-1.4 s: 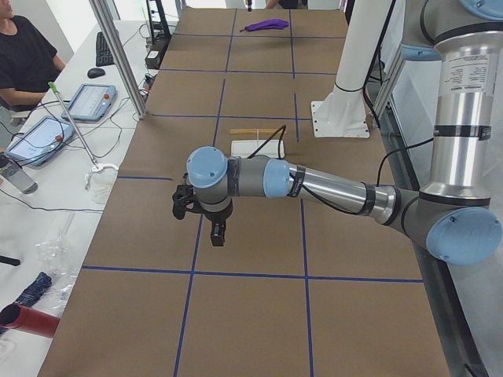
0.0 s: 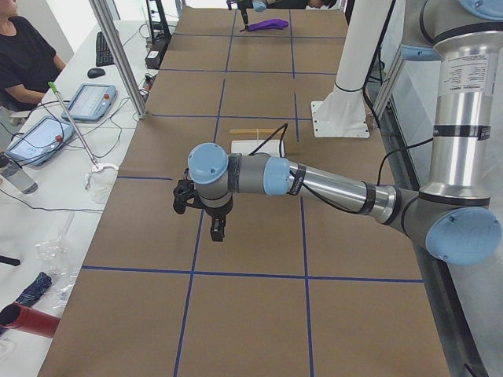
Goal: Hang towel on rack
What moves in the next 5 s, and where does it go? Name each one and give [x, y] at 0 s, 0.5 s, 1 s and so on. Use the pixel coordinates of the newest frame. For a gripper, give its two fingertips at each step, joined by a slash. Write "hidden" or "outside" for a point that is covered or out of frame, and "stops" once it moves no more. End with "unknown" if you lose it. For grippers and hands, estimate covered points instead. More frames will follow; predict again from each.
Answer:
purple towel: [266, 24] [266, 24] [262, 24] [255, 24] [248, 29] [240, 34] [242, 42] [248, 52] [254, 63] [258, 78] [259, 80]
robot's left gripper: [221, 235]/[225, 208] [221, 233]/[225, 205] [222, 231]/[225, 203] [222, 228]/[225, 200] [213, 220]/[220, 193] [197, 191]/[202, 165] [198, 148]/[202, 124] [217, 109]/[215, 87] [237, 90]/[228, 70] [241, 75]/[231, 58] [249, 67]/[238, 51]
robot's right gripper: [248, 28]/[246, 22] [250, 28]/[249, 24] [249, 26]/[249, 26] [239, 12]/[239, 12] outside [237, 4]/[237, 4] [239, 17]/[239, 17] [244, 29]/[244, 29] [251, 43]/[250, 43] [256, 52]/[255, 52] [257, 55]/[257, 55]

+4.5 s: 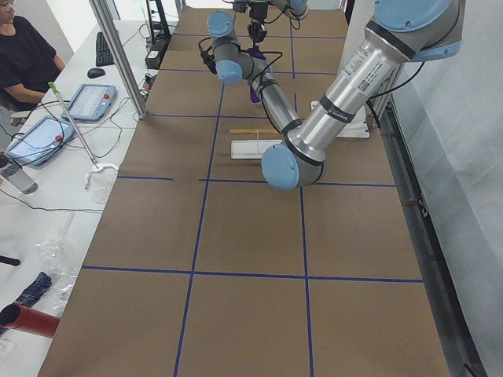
purple towel: [258, 78] [259, 80] [260, 82] [260, 83] [260, 83] [260, 83] [258, 93] [256, 103] [255, 108] hidden hidden
robot's left gripper: [241, 76]/[230, 59] [248, 68]/[238, 51] [255, 67]/[246, 52] [256, 65]/[248, 51] [253, 58]/[252, 58] [253, 57]/[253, 57] [253, 58]/[253, 58] [253, 75]/[253, 75] [244, 109]/[243, 109] [247, 140]/[246, 139] [247, 150]/[247, 150]
robot's right gripper: [255, 52]/[255, 52] [257, 55]/[257, 55] [257, 54]/[257, 54] [258, 54]/[257, 54] [258, 53]/[258, 53] [257, 53]/[256, 53] [261, 48]/[252, 44] [260, 34]/[252, 29] [255, 31]/[250, 24] [250, 29]/[246, 22] [248, 30]/[245, 22]

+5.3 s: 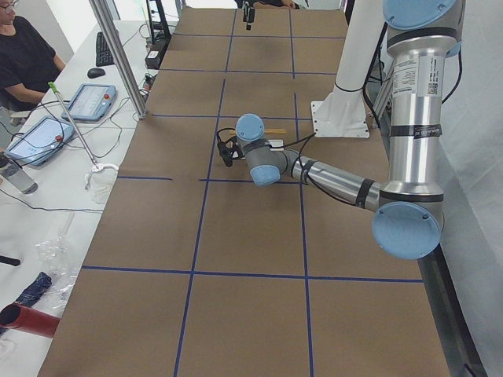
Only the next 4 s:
robot's left gripper: [248, 156]/[248, 156] [248, 175]/[241, 159] [245, 198]/[242, 176] [227, 232]/[234, 209] [215, 253]/[224, 227] [231, 260]/[236, 233] [237, 265]/[241, 237] [233, 259]/[238, 232] [227, 252]/[233, 225]
robot's right gripper: [248, 30]/[245, 22] [246, 27]/[244, 19] [238, 14]/[237, 6] [237, 1]/outside outside outside outside stops

